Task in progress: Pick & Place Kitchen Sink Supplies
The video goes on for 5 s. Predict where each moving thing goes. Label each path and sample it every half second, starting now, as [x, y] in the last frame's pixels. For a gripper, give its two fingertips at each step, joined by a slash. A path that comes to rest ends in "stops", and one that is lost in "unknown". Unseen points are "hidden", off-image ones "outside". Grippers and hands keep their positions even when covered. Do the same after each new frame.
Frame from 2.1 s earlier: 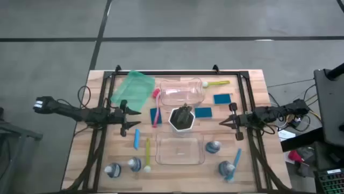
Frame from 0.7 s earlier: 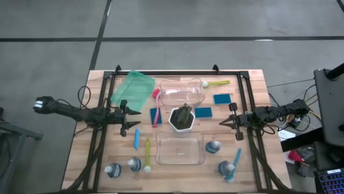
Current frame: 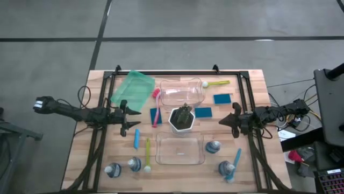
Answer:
robot's right gripper: [218, 123]/[218, 123] [235, 120]/[234, 120] [234, 101]/[234, 101] [224, 110]/[224, 109] [222, 109]/[225, 103] [220, 107]/[225, 100] [221, 104]/[227, 102] [225, 98]/[231, 98] [226, 98]/[232, 97] [225, 99]/[230, 98] [225, 98]/[226, 98]

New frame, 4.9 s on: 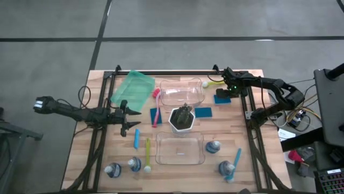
blue sponge: [222, 99] [220, 98] [223, 95] [222, 87] [214, 80] [203, 82] [192, 85] [185, 87] [184, 90] [182, 93] [182, 94]
robot's right gripper: [225, 99]/[227, 98] [225, 97]/[225, 97] [229, 93]/[229, 93] [229, 88]/[230, 88] [221, 78]/[221, 78] [208, 77]/[208, 77] [196, 81]/[196, 81] [190, 88]/[190, 88] [190, 91]/[190, 91] stops

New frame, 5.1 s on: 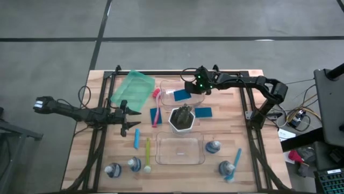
robot's right gripper: [188, 92]/[188, 92] [186, 91]/[189, 92] [194, 90]/[196, 90] [210, 97]/[214, 97] [214, 110]/[221, 110] [210, 112]/[215, 113] [209, 112]/[214, 113] [208, 112]/[214, 113] [207, 113]/[213, 114] [206, 113]/[209, 114] [209, 116]/[209, 116]

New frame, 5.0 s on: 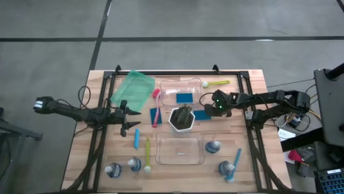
blue sponge: [202, 115] [203, 115] [203, 108] [198, 98] [188, 88] [185, 89] [185, 91] [185, 92] [185, 93] [184, 95] [184, 96]
robot's right gripper: [209, 116]/[209, 116] [210, 116]/[210, 116] [211, 110]/[211, 110] [206, 99]/[206, 99] [195, 88]/[195, 88] [191, 88]/[191, 88] [192, 89]/[192, 90] [191, 91]/[191, 91] [192, 92]/[192, 92] [191, 94]/[191, 94] [189, 95]/[189, 95]

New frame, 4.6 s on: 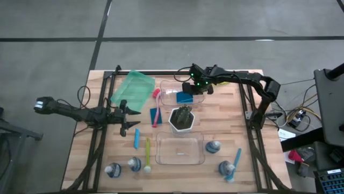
robot's right gripper: [191, 95]/[191, 95] [189, 94]/[189, 94] [189, 95]/[189, 95] [189, 95]/[190, 95] [188, 95]/[191, 95] [187, 93]/[191, 93] [191, 88]/[195, 87] [203, 95]/[208, 90] [214, 106]/[218, 99] [220, 118]/[221, 109] [222, 123]/[223, 114]

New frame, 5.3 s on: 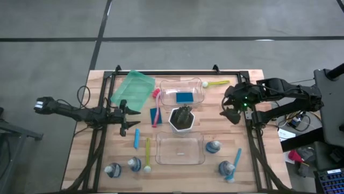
blue dish soap bottle: [213, 147] [213, 147] [213, 147] [213, 147] [213, 147] [214, 146] [214, 146] [214, 151] [217, 151] [220, 151] [225, 153]
blue dish brush: [234, 166] [234, 166] [234, 166] [234, 166] [234, 166] [234, 166] [234, 166] [234, 166] [234, 166] [235, 167] [240, 169]
robot's right gripper: [220, 114]/[223, 106] [217, 111]/[221, 104] [220, 138]/[222, 128] [218, 151]/[219, 140] [215, 152]/[217, 141] [215, 150]/[216, 143] [216, 148]/[217, 144] [220, 145]/[220, 141] [221, 141]/[221, 141] [221, 138]/[221, 138] [222, 140]/[222, 137]

